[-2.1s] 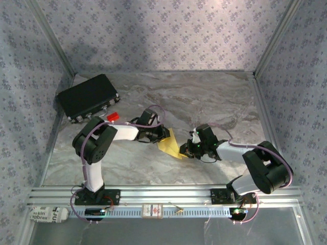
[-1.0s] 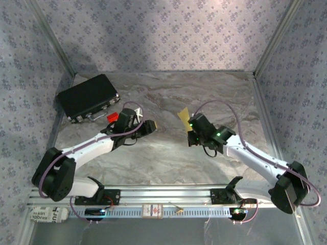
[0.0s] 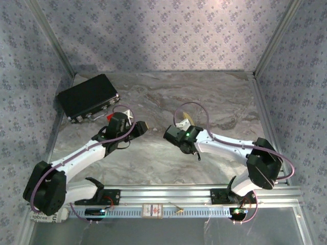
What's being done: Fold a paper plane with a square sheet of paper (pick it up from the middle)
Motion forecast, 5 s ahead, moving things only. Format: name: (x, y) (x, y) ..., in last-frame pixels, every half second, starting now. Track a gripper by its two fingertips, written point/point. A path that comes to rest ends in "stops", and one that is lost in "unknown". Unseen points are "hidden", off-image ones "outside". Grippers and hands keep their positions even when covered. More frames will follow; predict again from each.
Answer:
yellow folded paper: (187, 125) (186, 131) (180, 136) (179, 137) (179, 138) (179, 138) (179, 138) (179, 138) (179, 138) (176, 140) (169, 142)
robot's left gripper: (142, 128)/(146, 126) (141, 129)/(145, 127) (140, 130)/(145, 127) (140, 130)/(145, 127) (142, 133)/(147, 130) (144, 132)/(148, 129) (143, 132)/(147, 130) (142, 134)/(146, 131) (142, 137)/(146, 134) (144, 138)/(147, 135) (148, 137)/(151, 135)
robot's right gripper: (197, 138)/(197, 138) (193, 143)/(193, 142) (180, 148)/(182, 147) (183, 140)/(188, 139) (185, 140)/(187, 140) (182, 141)/(184, 142) (178, 136)/(180, 137) (182, 134)/(183, 135) (179, 136)/(180, 136) (177, 143)/(177, 143) (167, 143)/(168, 144)

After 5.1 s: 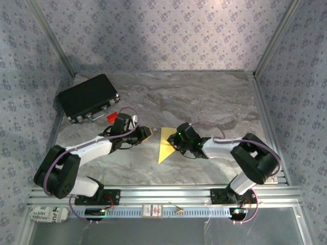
robot's left gripper: (149, 136)/(152, 134) (165, 135)/(167, 134) (164, 140)/(165, 139) (164, 140)/(165, 139) (164, 140)/(165, 139) (164, 140)/(165, 139) (164, 140)/(165, 139) (164, 140)/(165, 139) (163, 138)/(165, 136) (165, 138)/(166, 137) (165, 141)/(165, 141)
robot's right gripper: (169, 140)/(170, 142) (178, 138)/(181, 140) (176, 141)/(180, 144) (176, 142)/(180, 145) (174, 139)/(178, 142) (172, 137)/(175, 139) (173, 136)/(176, 138) (175, 136)/(176, 136) (176, 138)/(176, 138) (176, 139)/(176, 139) (172, 138)/(174, 139)

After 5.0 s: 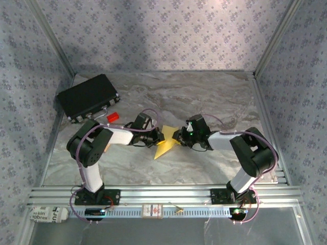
robot's left gripper: (165, 141)/(165, 141) (165, 141)/(165, 141) (165, 141)/(165, 140) (160, 141)/(165, 139) (162, 148)/(170, 151) (160, 146)/(166, 149) (160, 146)/(165, 150) (160, 147)/(164, 149) (160, 146)/(163, 149) (161, 147)/(162, 148) (162, 149)/(163, 149)
robot's right gripper: (172, 138)/(174, 139) (172, 136)/(175, 138) (175, 137)/(176, 137) (176, 134)/(176, 134) (176, 132)/(176, 132) (176, 132)/(176, 132) (176, 132)/(176, 132) (176, 132)/(176, 132) (177, 132)/(177, 132) (177, 131)/(178, 133) (183, 131)/(188, 135)

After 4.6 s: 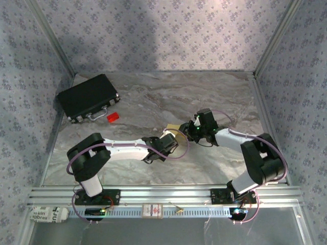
robot's left gripper: (161, 148)/(162, 148) (163, 148)/(164, 149) (168, 149)/(168, 149) (172, 149)/(172, 149) stops
robot's right gripper: (178, 131)/(181, 134) (184, 132)/(188, 136) (182, 134)/(184, 135) (175, 137)/(175, 137) (172, 137)/(173, 137) (174, 137)/(174, 138) (177, 135)/(177, 136) stops

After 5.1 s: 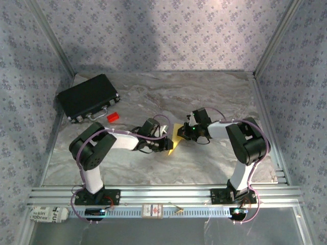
robot's left gripper: (172, 148)/(174, 148) (170, 144)/(173, 143) (172, 146)/(174, 145) (174, 146)/(174, 146) (174, 147)/(174, 147) (173, 149)/(173, 149) (173, 151)/(174, 151) (173, 154)/(173, 153) (172, 156)/(172, 156) (169, 161)/(169, 160) (175, 143)/(175, 143)

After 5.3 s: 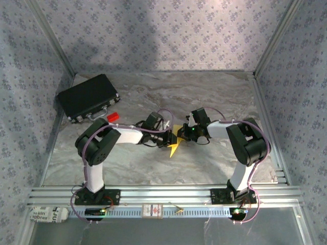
robot's left gripper: (177, 144)/(178, 143) (179, 150)/(179, 150) (176, 156)/(176, 156) (170, 164)/(170, 164) (178, 142)/(178, 142) (178, 145)/(178, 145) (176, 150)/(176, 150) stops
robot's right gripper: (178, 136)/(178, 137) (178, 136)/(178, 137) (178, 137)/(178, 137) (178, 137)/(178, 137) (178, 137)/(178, 137) (178, 136)/(178, 137) (181, 131)/(182, 132) (178, 137)/(179, 137) (184, 132)/(185, 133) (188, 124)/(189, 124) (178, 140)/(178, 140)

